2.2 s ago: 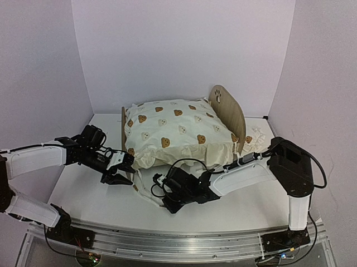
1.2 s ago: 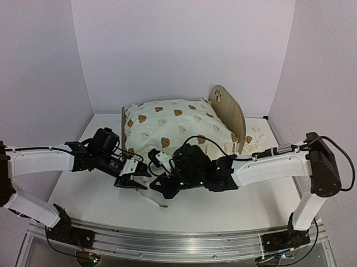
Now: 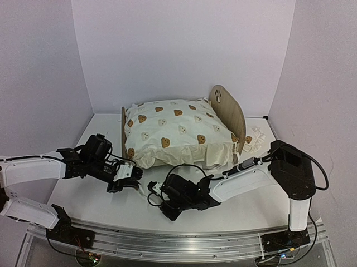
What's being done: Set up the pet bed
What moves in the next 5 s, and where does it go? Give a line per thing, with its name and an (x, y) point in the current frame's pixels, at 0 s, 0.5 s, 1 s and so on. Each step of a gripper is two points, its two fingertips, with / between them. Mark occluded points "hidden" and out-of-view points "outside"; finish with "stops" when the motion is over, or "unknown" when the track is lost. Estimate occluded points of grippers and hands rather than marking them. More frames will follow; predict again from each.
wooden pet bed frame: (184, 133) (184, 133) (184, 133) (183, 133) (181, 132) (176, 129) (182, 129) (184, 129) (184, 129) (184, 129) (178, 127)
bear-print mattress with ties: (181, 133) (181, 133) (181, 133) (181, 133) (178, 132) (174, 129) (180, 129) (181, 129) (181, 129) (181, 129) (176, 127)
robot's left gripper: (140, 186)/(140, 186) (132, 196)/(126, 208) (129, 169)/(130, 178) (131, 174)/(136, 176) (121, 169)/(125, 169) (116, 162)/(120, 163) (126, 168)/(128, 168) (129, 172)/(133, 173) (133, 168)/(136, 169) (131, 166)/(138, 169) (123, 156)/(129, 157)
robot's right gripper: (162, 209)/(163, 209) (163, 196)/(163, 196) (148, 176)/(148, 176) (147, 175)/(147, 175) (139, 169)/(139, 169) (128, 167)/(129, 167) (135, 175)/(135, 175) (137, 168)/(137, 168) (141, 168)/(142, 168) (143, 165)/(144, 165) (137, 160)/(137, 160)

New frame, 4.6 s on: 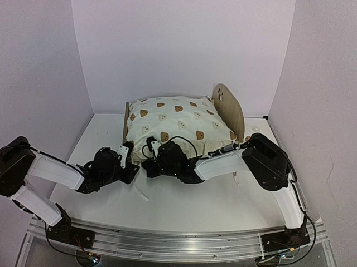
robot's left gripper: (131, 164)/(138, 167) (123, 156)/(128, 157) (125, 158)/(125, 158) (125, 161)/(125, 161) (127, 160)/(127, 160) (122, 160)/(127, 172) (107, 149)/(108, 163) (116, 156)/(115, 166) (119, 160)/(117, 168) (120, 164)/(118, 171) (120, 166)/(119, 166)
robot's right gripper: (143, 165)/(144, 165) (136, 159)/(136, 159) (132, 161)/(132, 161) (129, 160)/(129, 160) (122, 164)/(123, 164) (120, 168)/(120, 167) (120, 168)/(120, 168) (120, 169)/(120, 169) stops

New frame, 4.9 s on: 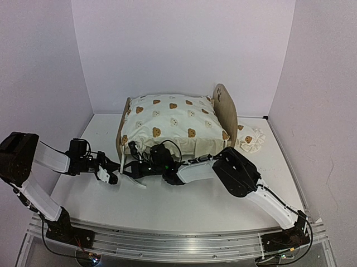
robot's left gripper: (120, 166)/(120, 166) (119, 165)/(119, 165) (119, 162)/(119, 162) (116, 158)/(116, 158) (108, 156)/(108, 156) (95, 176)/(95, 176) (92, 173)/(92, 173) (90, 165)/(90, 175) (97, 133)/(100, 146) (138, 125)/(140, 142) (138, 135)/(138, 147)
robot's right gripper: (120, 172)/(120, 172) (131, 170)/(132, 170) (133, 190)/(142, 182) (140, 182)/(140, 182) (152, 112)/(152, 112) (150, 113)/(150, 112) (148, 118)/(148, 118) (117, 168)/(117, 167) (141, 203)/(151, 187) (213, 109)/(223, 109) (213, 116)/(223, 115)

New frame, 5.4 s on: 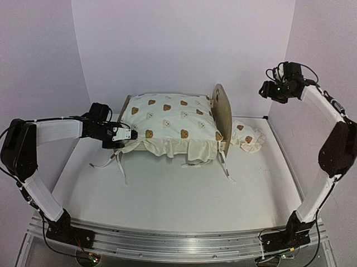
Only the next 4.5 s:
wooden pet bed frame: (173, 126) (166, 125) stops
bear-print mattress with ties: (170, 127) (164, 126) stops
small ruffled bear-print pillow: (247, 137) (244, 135) (250, 108) (211, 74) (194, 81) (195, 96) (196, 102) stops
robot's left gripper: (123, 135)/(122, 146) (116, 131)/(116, 144) (116, 122)/(116, 140) (117, 119)/(118, 138) (115, 124)/(116, 144) (114, 126)/(115, 146) (114, 126)/(115, 146) (103, 113)/(114, 129) (72, 141)/(89, 137) (70, 159)/(88, 157)
robot's right gripper: (258, 93)/(270, 97) (242, 135)/(252, 136) (253, 119)/(253, 119) (221, 60)/(221, 60) (197, 91)/(197, 91) (199, 97)/(201, 103) (199, 88)/(207, 99) (192, 80)/(215, 83) (267, 148)/(288, 150) (272, 178)/(291, 182)

